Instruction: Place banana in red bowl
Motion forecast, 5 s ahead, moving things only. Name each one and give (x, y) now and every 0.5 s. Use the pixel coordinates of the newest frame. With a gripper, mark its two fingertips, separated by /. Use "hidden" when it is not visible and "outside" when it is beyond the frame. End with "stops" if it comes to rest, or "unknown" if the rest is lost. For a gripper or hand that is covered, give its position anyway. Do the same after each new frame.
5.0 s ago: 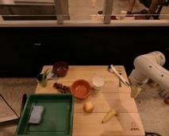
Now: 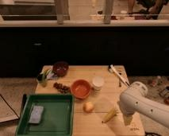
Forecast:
robot's right gripper: (127, 126)/(118, 105) (125, 127)/(116, 106) (122, 127)/(114, 106) (121, 127)/(113, 106) (120, 127)/(112, 107) (119, 128)/(112, 107) (118, 128)/(112, 107) (119, 128)/(112, 107) (119, 127)/(113, 108) (119, 126)/(113, 109) (118, 121)/(116, 114)

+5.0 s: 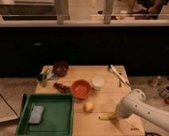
yellow banana: (109, 116) (108, 114) (106, 111) (105, 108) (104, 105) (102, 102) (101, 99) (100, 96) (99, 93) (97, 90) (96, 87)
robot's right gripper: (118, 121)/(116, 114) (119, 114)/(119, 113) (118, 109)/(117, 108) (114, 107)/(113, 104) (113, 108)/(109, 95) (111, 103)/(109, 96) (109, 96)/(108, 94) (107, 92)/(107, 91) (106, 90)/(105, 88) (103, 87)/(103, 86) (102, 86)/(101, 84)

